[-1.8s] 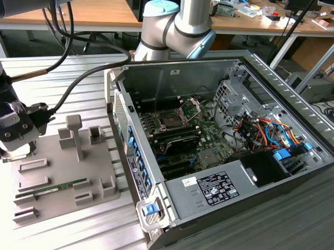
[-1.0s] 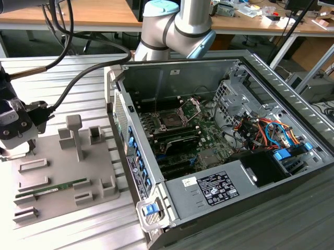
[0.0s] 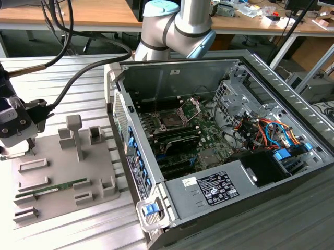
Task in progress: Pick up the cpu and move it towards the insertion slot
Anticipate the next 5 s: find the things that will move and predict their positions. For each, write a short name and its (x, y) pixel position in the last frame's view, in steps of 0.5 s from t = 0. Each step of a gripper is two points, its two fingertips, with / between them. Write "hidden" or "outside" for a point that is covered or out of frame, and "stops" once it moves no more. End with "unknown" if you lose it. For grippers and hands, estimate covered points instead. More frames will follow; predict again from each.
silver CPU chip: (13, 147) (13, 146) (12, 146) (12, 145) (12, 144) (11, 144) (11, 144) (10, 143) (10, 143) (9, 142) (8, 140)
gripper: (34, 147)/(6, 154) (34, 147)/(6, 153) (34, 146)/(6, 153) (33, 146)/(5, 152) (33, 145)/(5, 152) (33, 144)/(5, 151) (32, 144)/(4, 150) (32, 143)/(4, 150) stops

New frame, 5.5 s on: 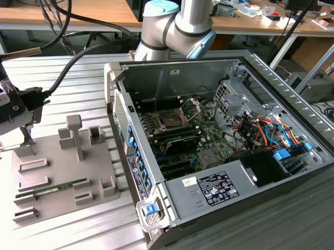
silver CPU chip: (7, 139) (7, 138) (6, 136) (5, 135) (5, 134) (4, 134) (4, 133) (4, 132) (3, 131) stops
gripper: (30, 139)/(1, 146) (29, 137)/outside (28, 136)/outside (28, 135)/outside (28, 135)/outside (27, 134)/outside (27, 134)/outside (27, 133)/outside (26, 132)/outside stops

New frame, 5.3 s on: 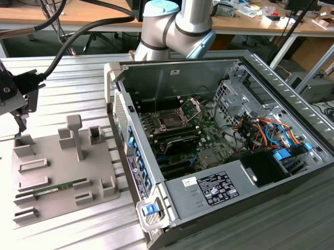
silver CPU chip: (2, 129) (1, 128) (1, 127) (1, 126) (0, 125) (0, 124) (0, 123) (0, 121) (0, 120) (0, 119) (0, 117)
gripper: (25, 130)/outside (25, 130)/outside (25, 129)/outside (24, 128)/outside (23, 126)/outside (23, 126)/outside (22, 125)/outside (22, 123)/outside (21, 122)/outside (20, 120)/outside (19, 119)/outside

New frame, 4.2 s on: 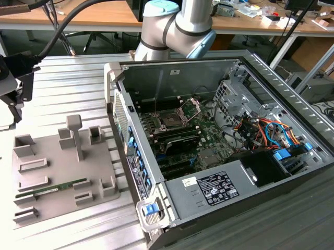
silver CPU chip: (0, 120) (0, 118) (0, 116) (0, 114) (0, 113) (0, 111) (0, 110) (0, 108) (0, 106) stops
gripper: (21, 121)/outside (20, 120)/outside (19, 118)/outside (18, 116)/outside (17, 115)/outside (16, 113)/outside (16, 112)/outside (14, 109)/outside stops

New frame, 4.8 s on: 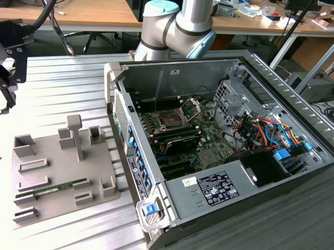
gripper: (15, 107)/outside (16, 107)/outside (16, 106)/outside (18, 106)/outside (19, 106)/outside (21, 106)/outside (21, 106)/outside (23, 106)/outside (24, 106)/outside (26, 105)/outside (28, 105)/outside

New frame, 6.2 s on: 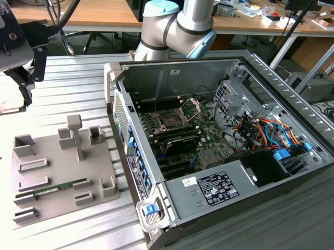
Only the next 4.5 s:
silver CPU chip: (6, 103) (7, 102) (9, 102) (12, 102) (14, 101) (16, 101) (19, 101) (23, 100) (26, 100) (28, 99)
gripper: (30, 105)/outside (31, 105)/outside (33, 104)/outside (35, 104)/(1, 110) (37, 104)/(3, 110) (39, 104)/(6, 109) (42, 103)/(9, 109) (45, 103)/(12, 108) (48, 102)/(15, 108) (50, 102)/(17, 108)

